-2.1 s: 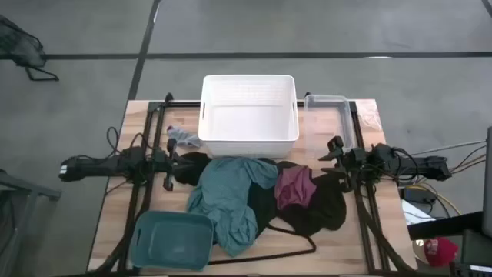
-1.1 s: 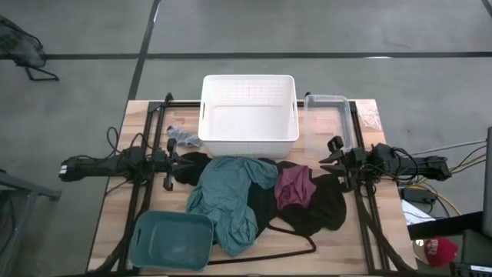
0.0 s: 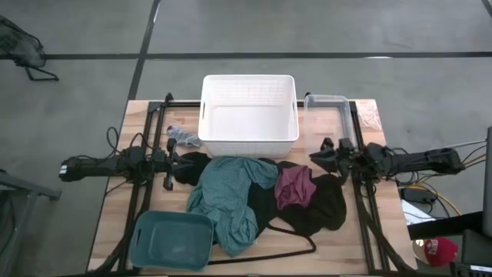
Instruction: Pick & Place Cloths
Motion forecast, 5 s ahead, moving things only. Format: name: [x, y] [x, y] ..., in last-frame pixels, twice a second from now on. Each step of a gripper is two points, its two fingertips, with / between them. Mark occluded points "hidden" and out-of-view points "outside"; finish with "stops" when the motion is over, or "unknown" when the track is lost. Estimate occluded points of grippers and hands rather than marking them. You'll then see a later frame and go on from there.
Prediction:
maroon cloth: [294, 186] [294, 186] [294, 186] [294, 188] [295, 184] [306, 149] [325, 114] [344, 101] [327, 119] [325, 131] [323, 136]
robot's right gripper: [310, 159]/[309, 156] [298, 171]/[300, 162] [291, 182]/[292, 172] [292, 182]/[292, 177] [296, 165]/[296, 165] [311, 129]/[311, 129] [345, 90]/[345, 90] [352, 85]/[352, 85] [348, 98]/[348, 98] [344, 109]/[344, 109] [344, 111]/[344, 111]

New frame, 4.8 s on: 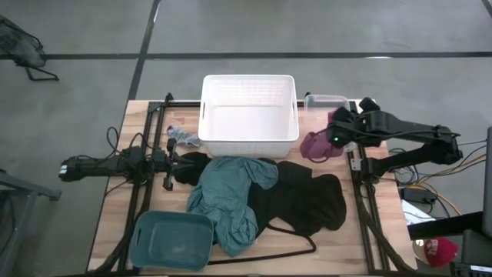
maroon cloth: [323, 139] [324, 129] [324, 132] [324, 133] [324, 135] hidden hidden hidden [324, 135] stops
robot's right gripper: [344, 116]/[344, 116] [339, 100]/[339, 100] [329, 118]/[329, 118] [324, 127]/[326, 123] [311, 132]/[318, 123] [288, 160]/[290, 148] [288, 180]/[288, 170] [298, 192]/[299, 181] [296, 197]/[296, 185] [292, 196]/[292, 195] [288, 192]/[288, 191]

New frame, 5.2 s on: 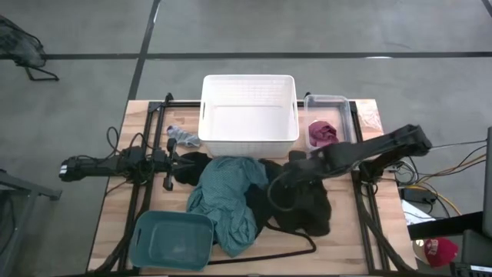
large black garment: [290, 199] [282, 163] [277, 127] [278, 86] [259, 62] [251, 97] [255, 115] stops
robot's right gripper: [286, 187]/[286, 186] [288, 157]/[288, 156] [296, 95]/[297, 94] [299, 33]/[300, 32] [269, 14]/[270, 13] [255, 61]/[256, 60] [248, 101]/[250, 98] [250, 110]/[253, 101] [262, 122]/[265, 109] [247, 165]/[244, 150] [235, 191]/[232, 178]

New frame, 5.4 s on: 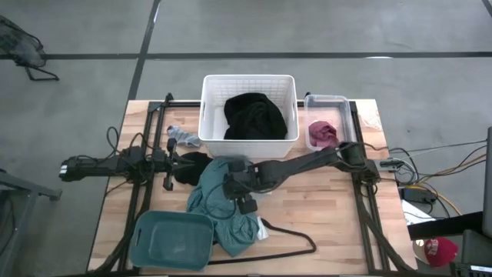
teal checked shirt: [225, 202] [225, 202] [225, 202] [228, 186] [237, 149] [245, 150] [253, 150] [254, 148] stops
robot's right gripper: [233, 197]/[230, 183] [239, 195]/[237, 188] [238, 189]/[238, 189] [230, 156]/[230, 156] [249, 79]/[249, 79] [268, 34]/[268, 34] [254, 97]/[254, 97] [256, 99]/[258, 93] [250, 134]/[249, 121] [251, 172]/[247, 162] [255, 183]/[249, 171]

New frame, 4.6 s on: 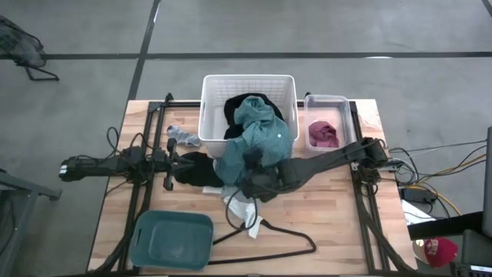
teal checked shirt: [254, 145] [254, 145] [254, 143] [247, 134] [249, 114] [261, 103] [257, 116] stops
robot's left gripper: [195, 163]/[195, 165] [195, 163]/[195, 165] [195, 163]/[195, 165] [195, 163]/[195, 165] [195, 163]/[195, 165] [195, 163]/[195, 165] [195, 163]/[195, 165] [195, 163]/[195, 165] [195, 163]/[195, 165] [194, 162]/[194, 164] [189, 154]/[189, 155]
robot's right gripper: [251, 175]/[247, 164] [255, 182]/[249, 171] [253, 161]/[253, 160] [238, 137]/[238, 137] [258, 58]/[258, 58] [247, 92]/[247, 92] [257, 125]/[259, 117] [254, 127]/[257, 110] [273, 143]/[275, 125] [284, 165]/[284, 152] [288, 194]/[286, 183]

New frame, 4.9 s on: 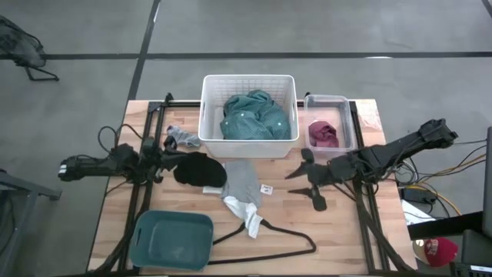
small black cloth: [199, 169] [199, 169] [199, 169] [199, 170] [200, 170] [206, 169] [224, 154] [242, 165] [260, 176] [270, 179] [277, 178]
robot's left gripper: [189, 154]/[188, 156] [193, 141]/[193, 143] [186, 149]/[191, 154] [184, 156]/[191, 162] [191, 163]/[192, 164] [202, 159]/[202, 159] [215, 146]/[215, 146] [247, 162]/[247, 162] [263, 171]/[263, 171] [266, 174]/[266, 174] [266, 175]/[266, 177]
robot's right gripper: [288, 191]/[286, 180] [289, 196]/[287, 188] [287, 181]/[287, 179] [291, 168]/[291, 168] [292, 172]/[292, 172] [289, 173]/[289, 173] [288, 172]/[288, 172] [282, 174]/[282, 166] [273, 186]/[272, 166] [262, 193]/[260, 175] [267, 183]/[267, 182]

